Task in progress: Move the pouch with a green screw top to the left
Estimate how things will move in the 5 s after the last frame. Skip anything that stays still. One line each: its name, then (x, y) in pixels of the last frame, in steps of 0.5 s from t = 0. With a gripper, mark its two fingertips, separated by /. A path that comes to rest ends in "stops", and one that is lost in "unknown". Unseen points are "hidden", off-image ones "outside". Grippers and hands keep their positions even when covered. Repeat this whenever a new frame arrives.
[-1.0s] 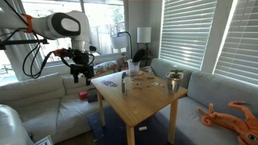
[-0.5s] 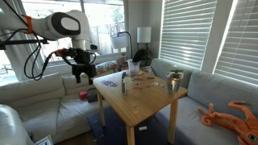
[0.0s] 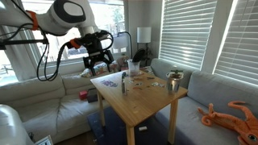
pouch with green screw top: (124, 85) (124, 85) (124, 85) (124, 85) (124, 85) (125, 82) (127, 79) (128, 75) (127, 73) (115, 70) (108, 69)
gripper: (110, 72)/(96, 75) (127, 67)/(111, 71) (127, 65)/(112, 69) (129, 68)/(117, 70) (124, 78)/(111, 78) (124, 81)/(115, 80) (126, 83)/(124, 83) (128, 73)/(127, 73) (126, 68)/(125, 69) (114, 66)/(113, 67) (109, 67)/(108, 67)

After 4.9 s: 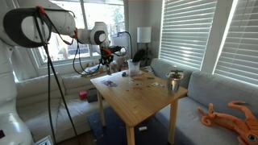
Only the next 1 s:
pouch with green screw top: (108, 69) (109, 72) (109, 75)

